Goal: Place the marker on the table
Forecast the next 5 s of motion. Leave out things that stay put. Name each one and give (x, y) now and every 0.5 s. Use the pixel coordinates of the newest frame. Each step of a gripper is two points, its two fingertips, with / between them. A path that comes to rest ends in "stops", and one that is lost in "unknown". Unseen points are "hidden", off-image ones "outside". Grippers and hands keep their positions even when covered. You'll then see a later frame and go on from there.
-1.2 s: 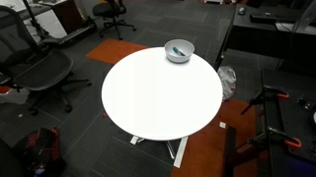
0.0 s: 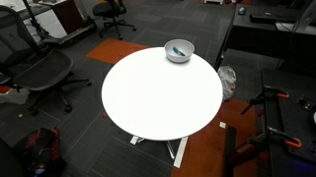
gripper: outside outside outside (205, 10)/(190, 17) (202, 22)/(187, 28) (201, 23)/(187, 29) (199, 28)/(185, 35) (195, 34)/(182, 39) (192, 37)/(179, 42) (189, 40)/(177, 45) (187, 43)/(175, 48)

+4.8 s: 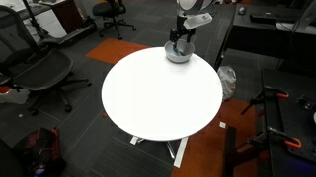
teal and black marker: (179, 52) (179, 52) (179, 52) (179, 52) (179, 52) (178, 50) (177, 48) (175, 46) (171, 59) (169, 65) (168, 68)
gripper: (188, 42)/(176, 47) (185, 45)/(174, 50) (184, 48)/(173, 53) (180, 51)/(175, 53) (178, 51)/(175, 52) (174, 47)/(171, 48) (172, 38)/(169, 40) (171, 42)/(168, 43) (169, 53)/(165, 54) (166, 60)/(163, 60) (168, 65)/(164, 66)

